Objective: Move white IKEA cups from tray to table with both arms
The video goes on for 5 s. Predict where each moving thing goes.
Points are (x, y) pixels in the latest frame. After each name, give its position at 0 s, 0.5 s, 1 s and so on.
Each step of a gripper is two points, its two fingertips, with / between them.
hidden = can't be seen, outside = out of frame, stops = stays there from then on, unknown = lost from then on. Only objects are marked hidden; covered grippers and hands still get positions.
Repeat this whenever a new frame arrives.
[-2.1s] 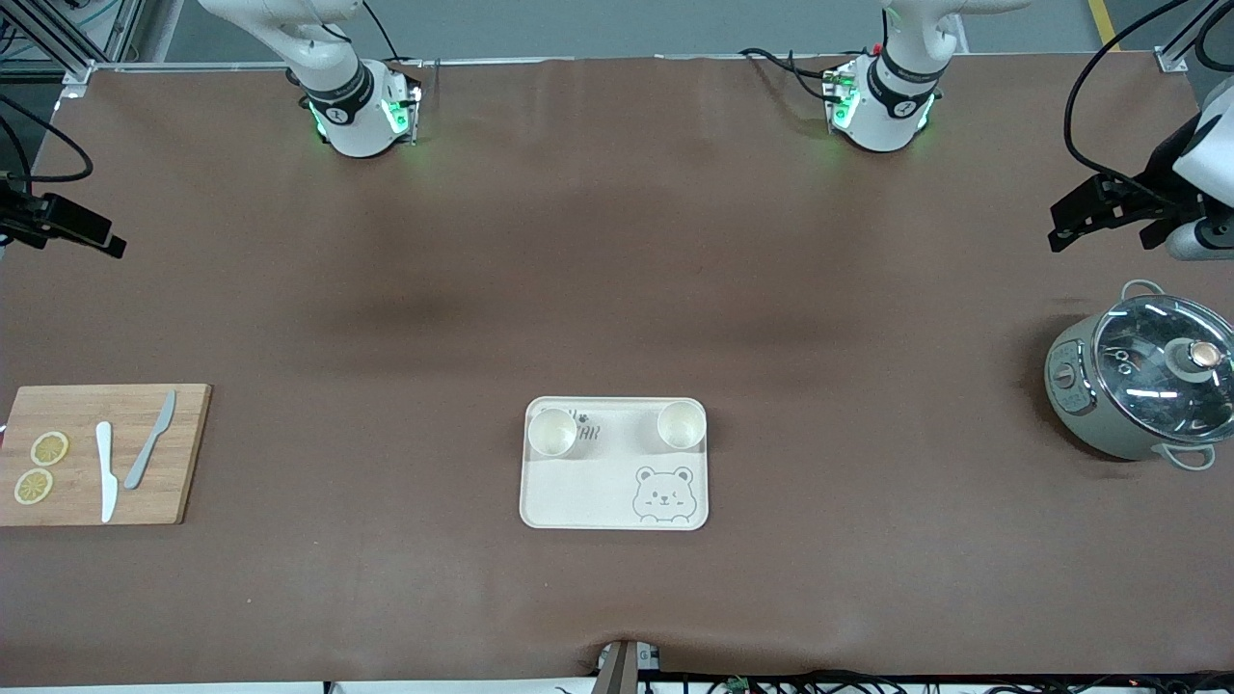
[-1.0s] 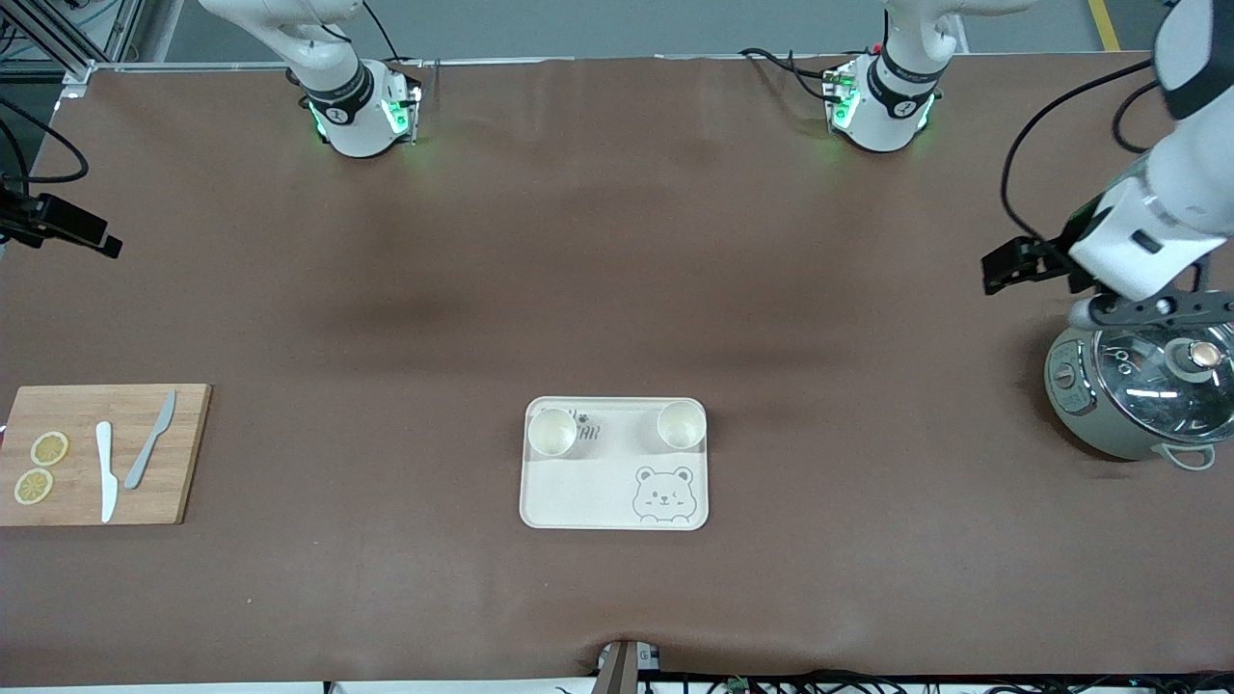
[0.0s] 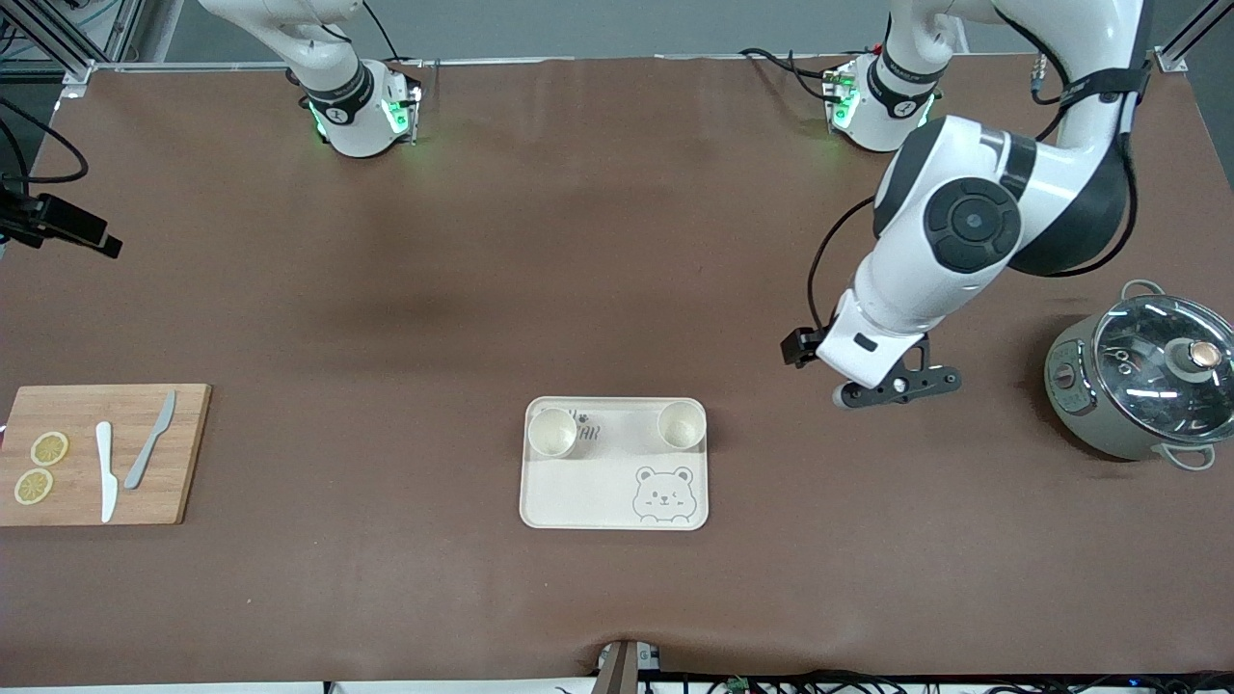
white cup: (681, 424) (681, 424) (681, 424) (681, 424) (681, 424) (678, 423) (694, 428) (718, 435) (770, 427) (832, 419) (875, 402)
robot's left gripper: (799, 362)/(865, 351) (747, 387)/(808, 371) (712, 402)/(769, 385) (687, 423)/(738, 405) (677, 418)/(716, 404) (693, 416)/(696, 415) (694, 424)/(696, 424) (736, 428)/(737, 427) (796, 418)/(798, 417) (862, 415)/(864, 414) (898, 392)/(900, 392)
robot's right gripper: (46, 241)/(116, 250) (45, 242)/(115, 251) (32, 244)/(102, 254) (37, 258)/(106, 270) (77, 305)/(140, 317) (101, 339)/(162, 350) (190, 374)/(246, 388) (284, 390)/(334, 413) (391, 406)/(436, 435) (470, 416)/(513, 446) (512, 412)/(545, 434)

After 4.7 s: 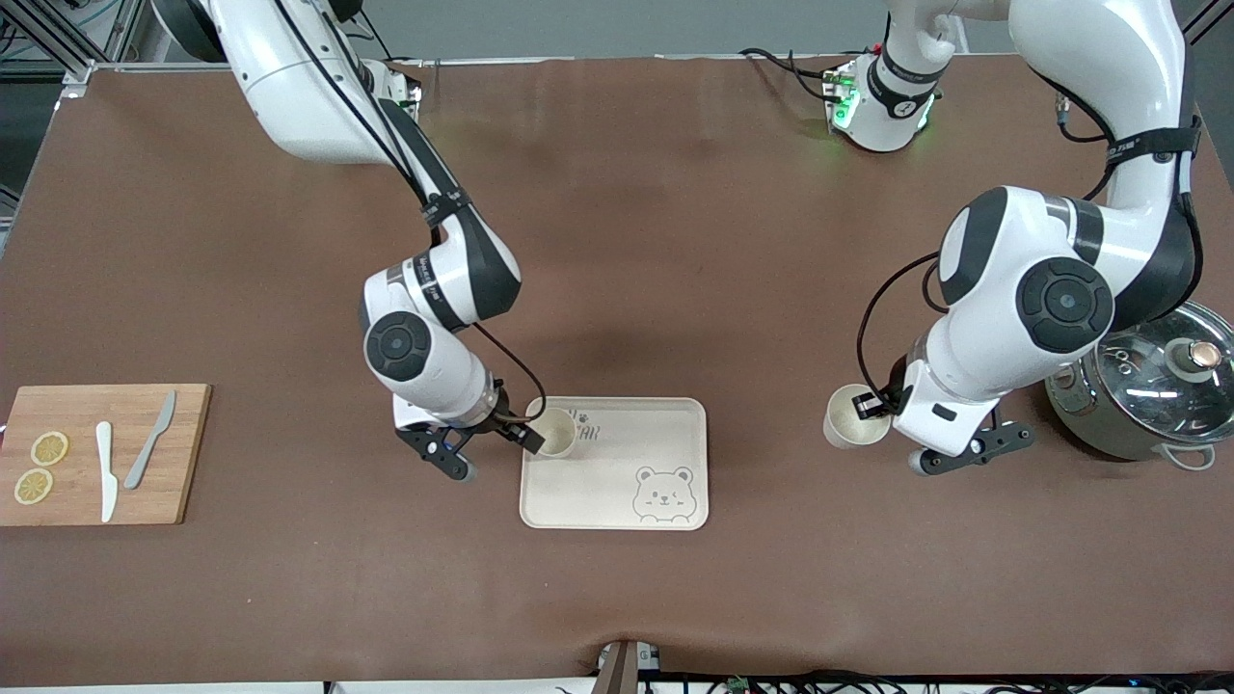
white cup: (854, 416) (886, 395) (917, 374) (939, 357) (920, 358) stops
white cup: (553, 432) (538, 433) (523, 435) (492, 437) (400, 397) (331, 355) (295, 341) (287, 336) stops
robot's left gripper: (876, 412)/(878, 411) (920, 384)/(922, 384) (952, 370)/(954, 370) (963, 357)/(964, 357) (934, 359)/(936, 359) (927, 365)/(963, 363) (968, 340)/(1028, 338) (1007, 330)/(1073, 329) (1058, 303)/(1131, 298) (1072, 288)/(1148, 282) (1048, 265)/(1131, 264)
robot's right gripper: (489, 413)/(532, 443) (520, 412)/(546, 430) (543, 423)/(544, 424) (479, 423)/(480, 424) (373, 390)/(375, 390) (308, 347)/(310, 348) (271, 338)/(272, 338) (267, 331)/(268, 331) (263, 329)/(272, 330) (198, 341)/(243, 346) (78, 367)/(141, 371)

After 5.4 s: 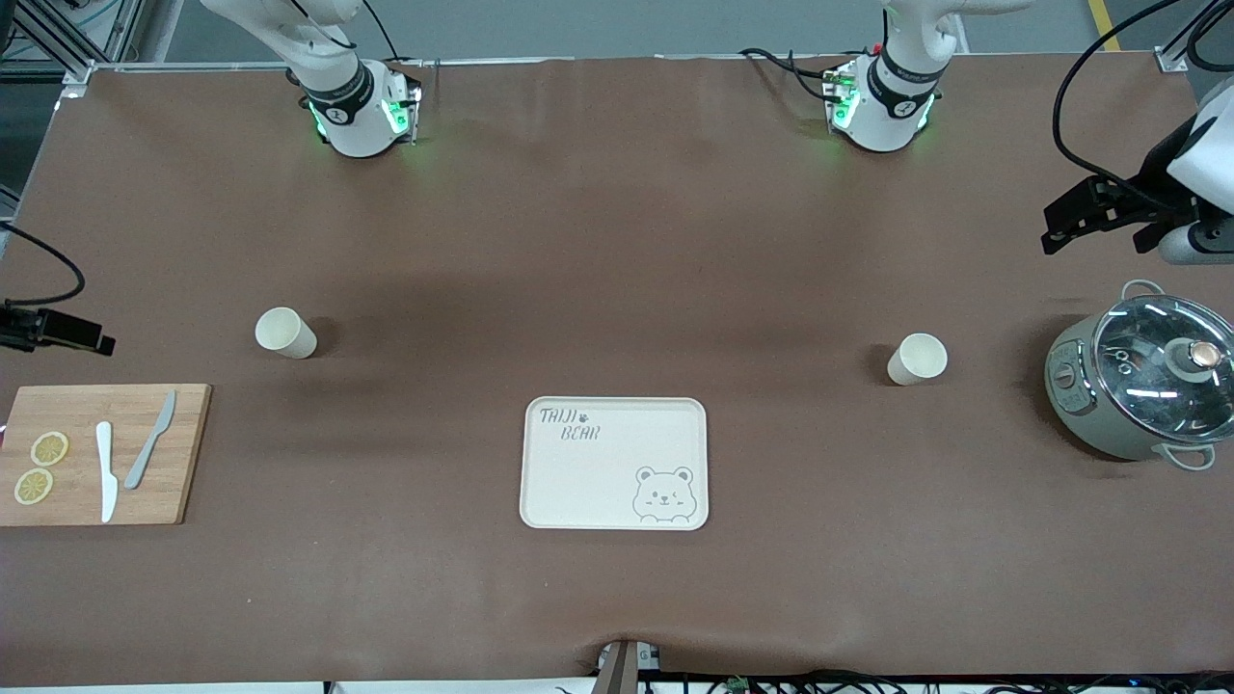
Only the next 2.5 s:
robot's right gripper: (36, 346)/(108, 349) (25, 264)/(104, 262) (39, 239)/(118, 235) (24, 240)/(109, 239) stops

